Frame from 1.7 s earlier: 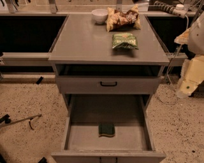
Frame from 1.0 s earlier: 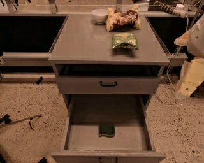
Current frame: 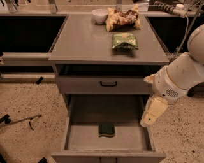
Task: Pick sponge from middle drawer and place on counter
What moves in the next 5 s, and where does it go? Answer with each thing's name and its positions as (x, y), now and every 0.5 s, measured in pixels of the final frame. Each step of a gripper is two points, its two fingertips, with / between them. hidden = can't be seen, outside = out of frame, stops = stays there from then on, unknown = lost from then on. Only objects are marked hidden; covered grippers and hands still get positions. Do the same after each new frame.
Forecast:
robot gripper with yellow fingers: (144, 125)/(144, 80) (130, 134)/(133, 91) (117, 143)/(122, 103) (106, 147)/(114, 109) (103, 144)/(113, 107) (100, 142)/(111, 106) (96, 136)/(107, 104) (94, 133)/(105, 105) (94, 133)/(106, 106) (98, 133)/(109, 109) (100, 135)/(113, 112)

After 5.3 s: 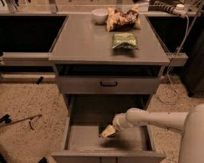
green and yellow sponge: (107, 130) (107, 130) (108, 129) (109, 128) (110, 127) (110, 127) (111, 127) (110, 119) (109, 116) (104, 104) (94, 89)
robot gripper with yellow fingers: (102, 136)/(115, 115) (100, 137)/(112, 117) (100, 136)/(110, 117) (101, 132)/(110, 117) (101, 129)/(109, 117) (101, 127)/(108, 117) (100, 126)/(107, 117) (99, 118)/(106, 109) (98, 115)/(106, 104) (91, 104)/(100, 91) (80, 89)/(89, 74)

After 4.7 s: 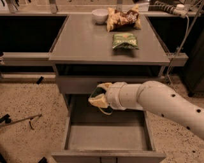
green and yellow sponge: (102, 100) (89, 83) (77, 66) (67, 54) (64, 52) (62, 47) (59, 35) (64, 42) (68, 44) (70, 44) (70, 44)
robot gripper with yellow fingers: (89, 100)/(98, 86) (76, 84)/(85, 68) (62, 67)/(72, 51) (53, 55)/(62, 38) (50, 53)/(59, 37) (46, 48)/(56, 32) (43, 36)/(52, 20) (49, 43)/(58, 30) (54, 45)/(63, 33) (56, 44)/(65, 33) (57, 44)/(66, 33)

